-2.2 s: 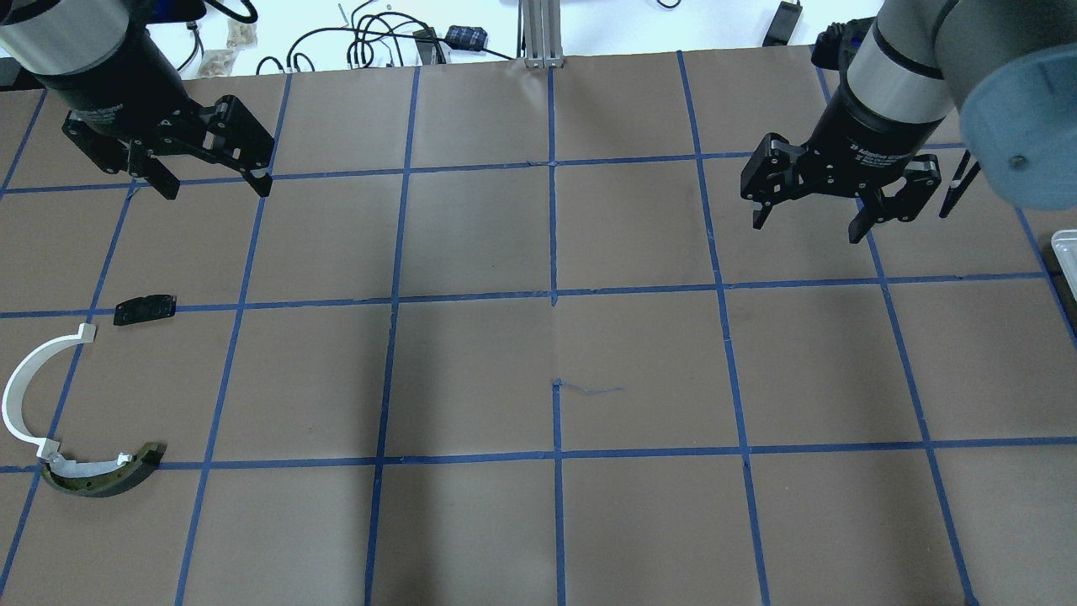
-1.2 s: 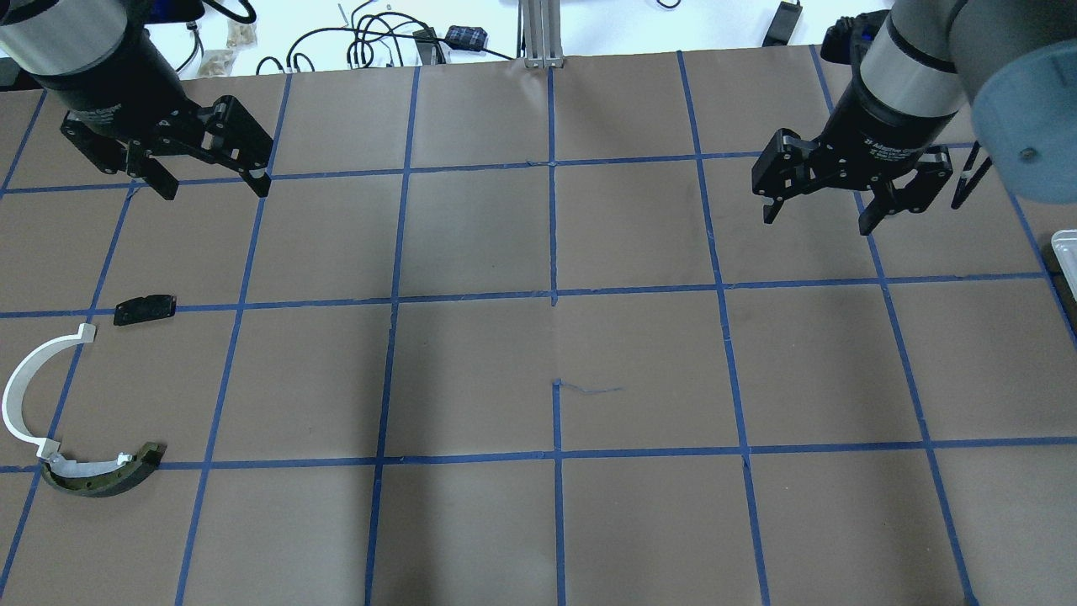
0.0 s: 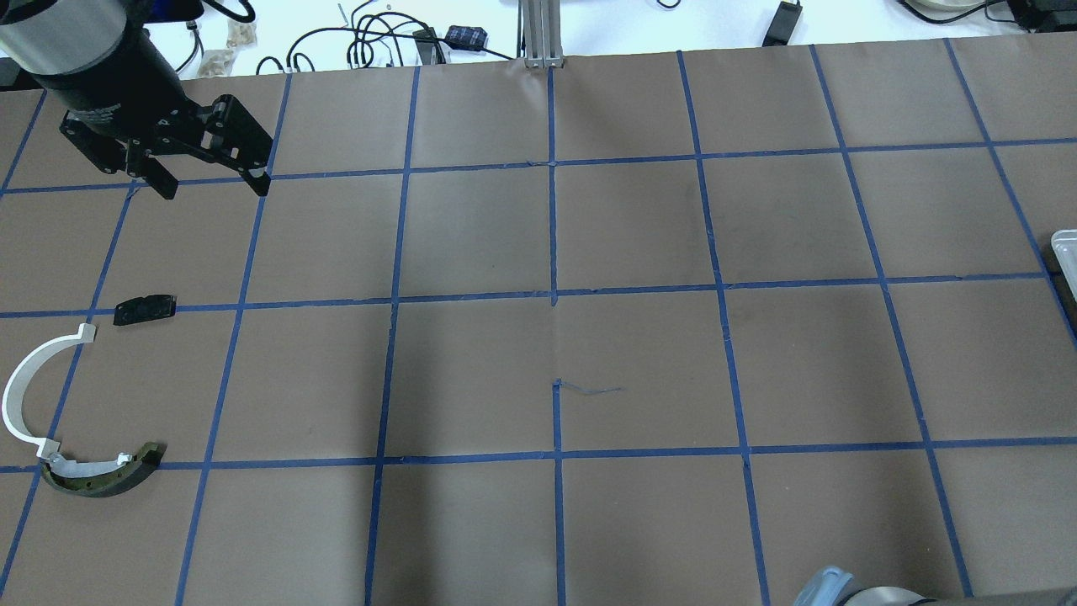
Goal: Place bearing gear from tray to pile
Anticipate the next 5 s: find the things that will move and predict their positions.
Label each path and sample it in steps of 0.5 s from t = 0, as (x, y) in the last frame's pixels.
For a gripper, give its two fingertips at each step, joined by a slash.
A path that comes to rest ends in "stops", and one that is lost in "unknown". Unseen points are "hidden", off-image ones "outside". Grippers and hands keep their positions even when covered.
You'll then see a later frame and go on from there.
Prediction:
robot's right gripper: outside outside outside outside outside outside outside outside outside (1015, 263)/(1018, 249) (776, 256)/(787, 246)

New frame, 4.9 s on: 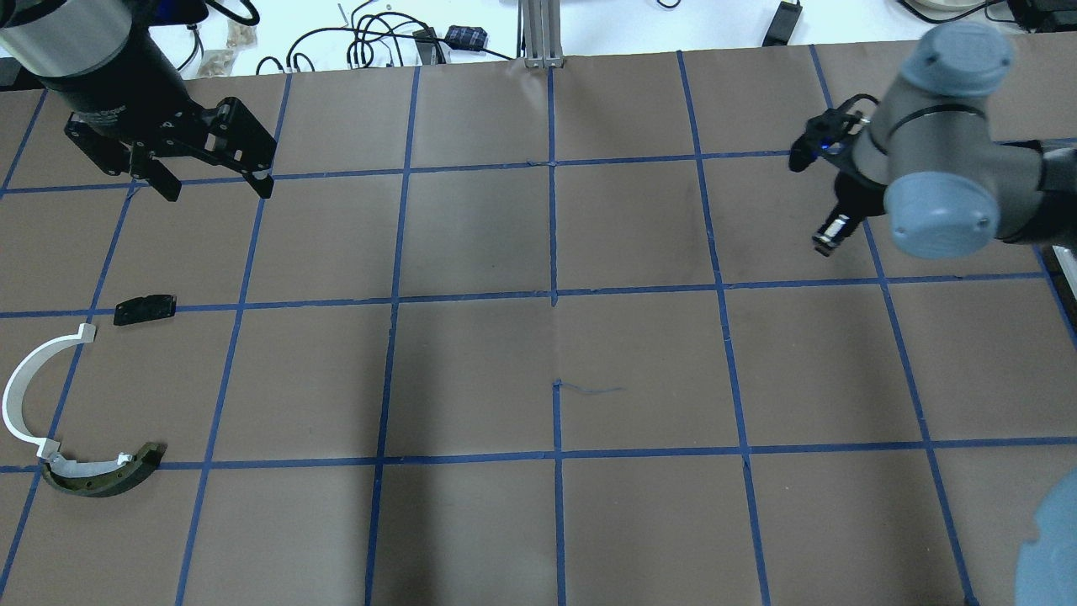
small black bearing gear: (821, 249) (659, 297) (550, 332) (539, 344) (530, 353) stops
robot's left gripper: (181, 194)/(266, 191) (181, 194)/(266, 191) (181, 194)/(266, 191) (180, 195)/(266, 192) (181, 197)/(267, 195) (231, 233)/(313, 237) (323, 248)/(397, 256) (403, 260)/(471, 264) (457, 300)/(520, 303) (479, 330)/(540, 328) (488, 344)/(547, 342)
robot's right gripper: (803, 253)/(814, 242) (635, 299)/(649, 291) (553, 345)/(568, 339) (527, 359)/(547, 351) (563, 313)/(622, 297) (738, 250)/(806, 256) (927, 264)/(999, 276) outside outside outside outside

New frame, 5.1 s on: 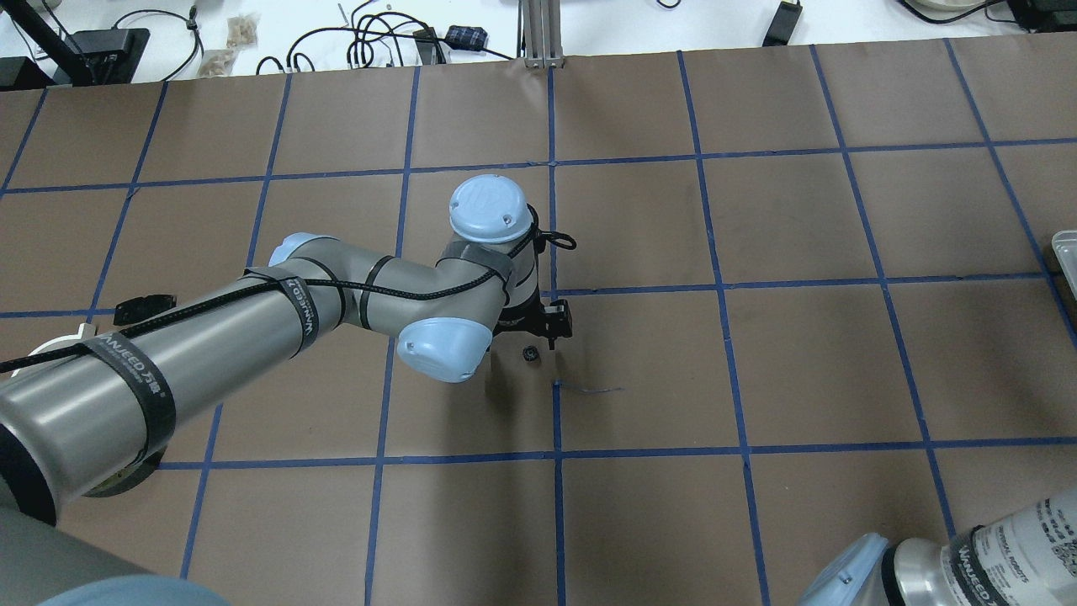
small black bearing gear: (530, 353) (530, 353) (530, 353) (530, 353) (528, 353) (506, 341) (446, 322) (295, 308) (170, 324) (153, 332) (156, 352)
small black bearing gear: hidden hidden hidden hidden (934, 268) (866, 266) (750, 269) (624, 292) (541, 336) (523, 350) (523, 350)
robot's left gripper: (489, 345)/(548, 344) (493, 350)/(548, 349) (498, 351)/(545, 350) (499, 353)/(542, 353) (502, 354)/(538, 354) (510, 349)/(525, 350) (444, 318)/(459, 321) (285, 298)/(297, 306) (159, 318)/(169, 326) (137, 331)/(148, 336) (117, 305)/(159, 325)
robot's right gripper: outside outside outside outside (992, 263)/(1009, 267) (867, 267)/(884, 274) (749, 265)/(765, 273) (621, 295)/(635, 302) (534, 345)/(549, 352) (507, 335)/(550, 355) (609, 251)/(673, 270)

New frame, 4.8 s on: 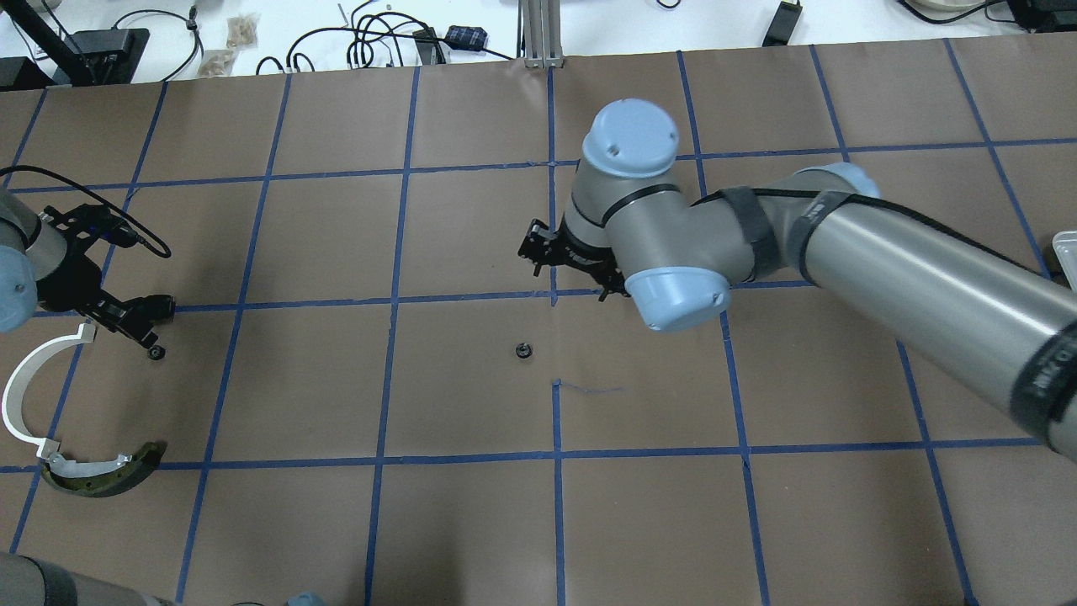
small black bearing gear: (523, 350) (523, 350) (523, 350) (523, 350) (523, 350) (523, 350) (523, 350) (515, 345) (461, 310) (269, 290) (174, 307)
robot's left gripper: (122, 327)/(149, 339) (149, 267)/(204, 290) (296, 250)/(362, 258) (447, 301)/(511, 296) (490, 333)/(550, 332) (495, 344)/(549, 344) (498, 352)/(541, 353) (511, 353)/(526, 354) (456, 312)/(471, 313) (272, 265)/(285, 272) (144, 312)/(156, 317)
robot's right gripper: (546, 278)/(605, 301) (704, 231)/(776, 245) (797, 229)/(882, 241) (801, 238)/(889, 248) (776, 238)/(867, 243) (772, 220)/(865, 226) stops

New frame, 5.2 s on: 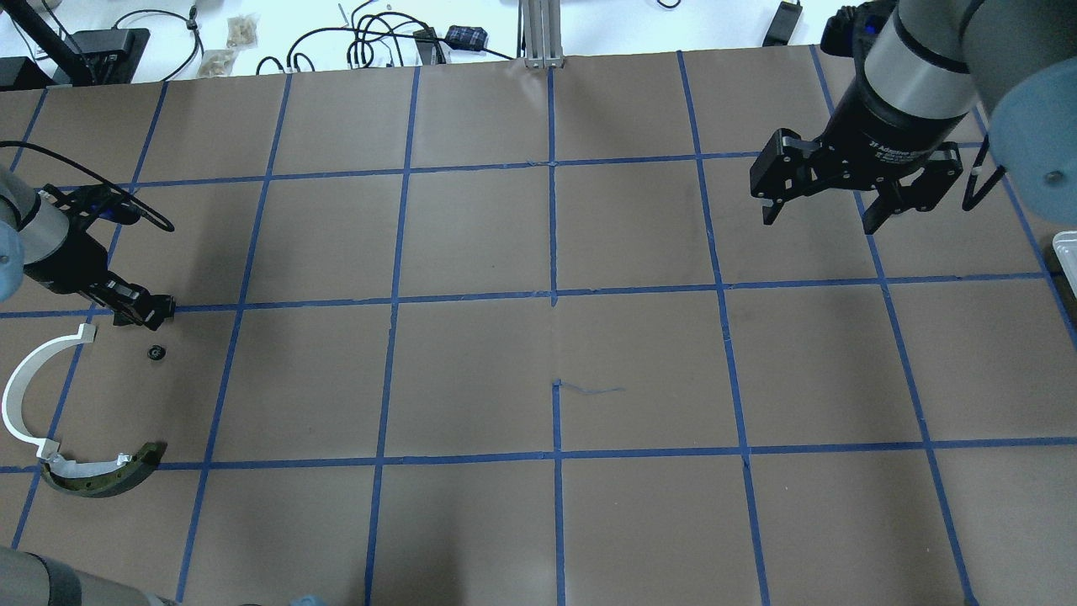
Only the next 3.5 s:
small black bearing gear: (153, 322) (160, 329) (167, 336) (173, 343) (178, 348) stops
robot's left gripper: (149, 321)/(162, 324) (159, 320)/(172, 324) (164, 335)/(177, 339) (157, 342)/(172, 346) (141, 317)/(174, 325) (185, 224)/(235, 233) (227, 159)/(305, 168) (220, 169)/(306, 174)

